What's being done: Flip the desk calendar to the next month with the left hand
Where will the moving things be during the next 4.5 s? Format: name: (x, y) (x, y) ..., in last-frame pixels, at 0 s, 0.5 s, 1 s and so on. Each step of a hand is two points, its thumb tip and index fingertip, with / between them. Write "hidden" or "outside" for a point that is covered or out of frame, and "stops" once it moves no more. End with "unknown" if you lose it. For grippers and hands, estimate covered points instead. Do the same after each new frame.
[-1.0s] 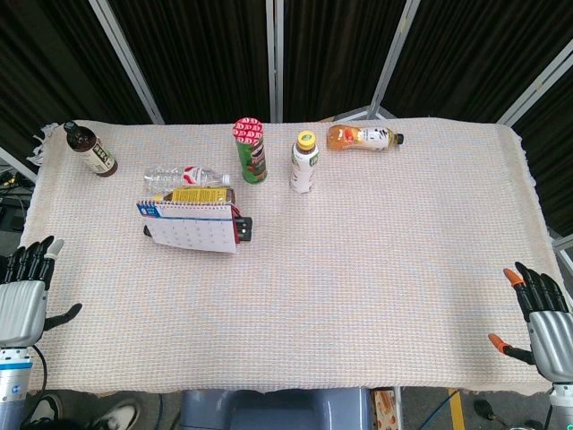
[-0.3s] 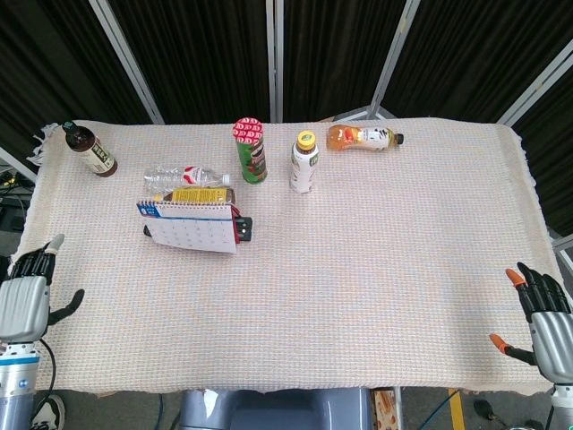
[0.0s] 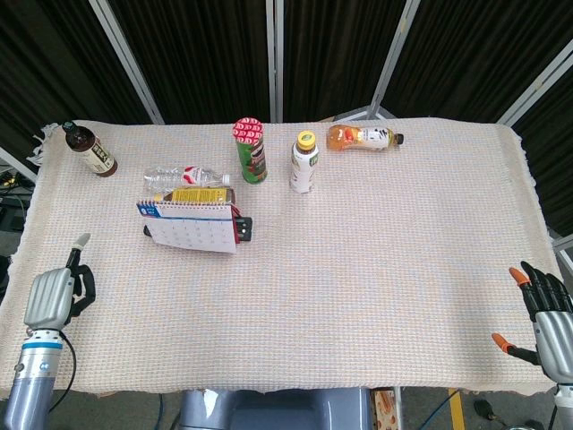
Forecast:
spiral desk calendar: (192, 225) (192, 225) (192, 225) (194, 222) (205, 224) (205, 219) (201, 205) (200, 200) (202, 206) (202, 212)
left robot hand: (84, 267)/(88, 235) (125, 267)/(133, 239) (142, 265)/(148, 239) (161, 255)/(167, 232) (176, 245)/(185, 229) (178, 234)/(189, 220) (170, 226)/(168, 181) (164, 238)/(161, 177) (164, 249)/(169, 188) (165, 253)/(170, 192)

